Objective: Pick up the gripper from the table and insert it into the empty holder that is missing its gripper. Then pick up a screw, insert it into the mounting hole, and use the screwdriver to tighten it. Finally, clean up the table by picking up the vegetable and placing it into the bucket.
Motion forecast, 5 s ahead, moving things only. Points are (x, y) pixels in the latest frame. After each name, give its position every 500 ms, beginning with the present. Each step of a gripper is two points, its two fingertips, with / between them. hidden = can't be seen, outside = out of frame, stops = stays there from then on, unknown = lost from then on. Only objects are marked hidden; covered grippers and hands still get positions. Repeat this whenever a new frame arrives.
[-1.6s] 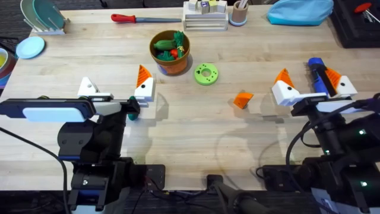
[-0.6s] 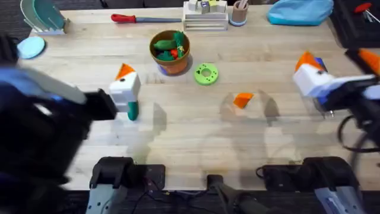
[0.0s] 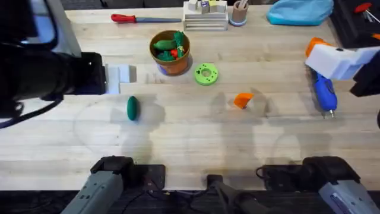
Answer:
left gripper: (65, 67)/(132, 69) (70, 53)/(145, 55) (74, 39)/(157, 41) (73, 23)/(161, 25) (71, 6)/(166, 8) (95, 34)/(171, 44) (115, 62)/(176, 69) (123, 69)/(178, 75) (128, 74)/(180, 80) (131, 75)/(182, 83) (140, 77)/(189, 92)
right gripper: (314, 38)/(372, 36) (314, 39)/(371, 36) (313, 40)/(371, 37) (312, 41)/(369, 39) (311, 43)/(367, 41) (311, 43)/(367, 41) (311, 43)/(367, 41) (311, 43)/(367, 41) (311, 43)/(367, 41) (311, 43)/(367, 41) (291, 61)/(338, 52)

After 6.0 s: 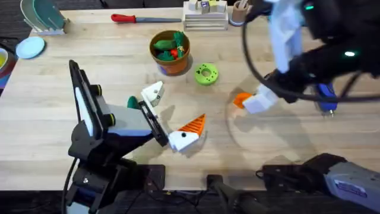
orange gripper fingertip: (242, 100) (242, 100) (242, 100) (242, 100) (242, 101) (253, 83) (254, 58) (214, 71) (197, 79) (180, 88) (174, 88)
right gripper: (242, 104)/(266, 78) (240, 105)/(260, 83) (237, 105)/(255, 87) (239, 103)/(248, 94) (241, 102)/(245, 98) (254, 83)/(257, 79) (258, 58)/(261, 57) (224, 70)/(226, 75) (208, 77)/(210, 83) (191, 84)/(193, 90) (185, 85)/(187, 91)

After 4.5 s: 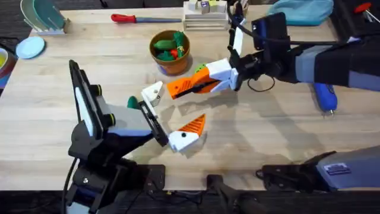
orange gripper fingertip: (180, 88) (174, 88) (170, 89) (164, 89) (164, 92) (164, 92) (164, 92) (166, 93) stops
left gripper: (161, 81)/(205, 114) (161, 81)/(205, 113) (160, 81)/(204, 112) (156, 79)/(201, 107) (160, 81)/(204, 111) (161, 81)/(204, 112) (163, 82)/(203, 111) (180, 86)/(205, 113) (184, 88)/(205, 114) stops
right gripper: (191, 84)/(193, 90) (185, 85)/(187, 91) (180, 86)/(183, 92) (173, 85)/(176, 91) (170, 87)/(173, 93) (170, 87)/(174, 93) (167, 87)/(172, 95) (163, 85)/(174, 97) (166, 77)/(177, 90) (178, 47)/(188, 61) (194, 24)/(207, 32)

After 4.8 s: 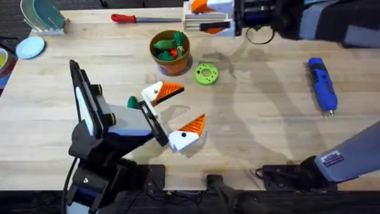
right gripper: (192, 11)/(200, 27) (197, 43)/(217, 39) (197, 54)/(212, 50) (196, 66)/(208, 60) (195, 75)/(204, 68) (196, 75)/(202, 70) (198, 74)/(203, 70) (200, 75)/(203, 71) stops

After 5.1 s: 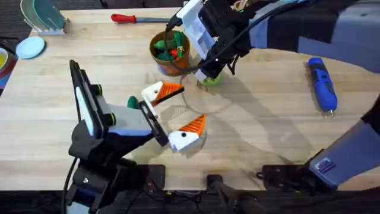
right gripper: (201, 75)/(204, 72) (201, 75)/(204, 72) (201, 75)/(204, 72) (200, 75)/(203, 72) (193, 70)/(196, 67) (186, 66)/(189, 63) (175, 67)/(178, 65) (157, 86)/(160, 84) (154, 90)/(157, 87) stops

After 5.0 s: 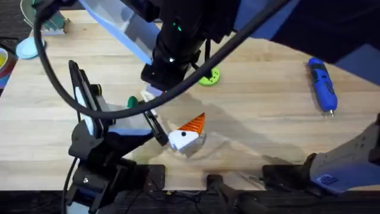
orange gripper fingertip: hidden hidden hidden hidden (166, 92) (166, 92) (166, 92) (172, 98) (177, 102) stops
small black screw: hidden hidden hidden hidden (155, 90) (155, 90) (155, 90) (160, 99) (164, 104) stops
left gripper: (183, 88)/(205, 112) (183, 88)/(205, 112) (183, 87)/(204, 112) (183, 87)/(204, 112) (183, 87)/(204, 112) (183, 87)/(204, 112) (183, 87)/(204, 112) (188, 93)/(197, 104) (192, 97)/(193, 99) stops
right gripper: (154, 92)/(157, 90) (152, 96)/(161, 88) (151, 99)/(165, 86) (161, 97)/(180, 78) (219, 70)/(239, 45) (264, 88)/(278, 58) (258, 101)/(268, 73) (253, 105)/(261, 78) (252, 102)/(260, 76) (280, 42)/(308, 29) (327, 58)/(353, 49)

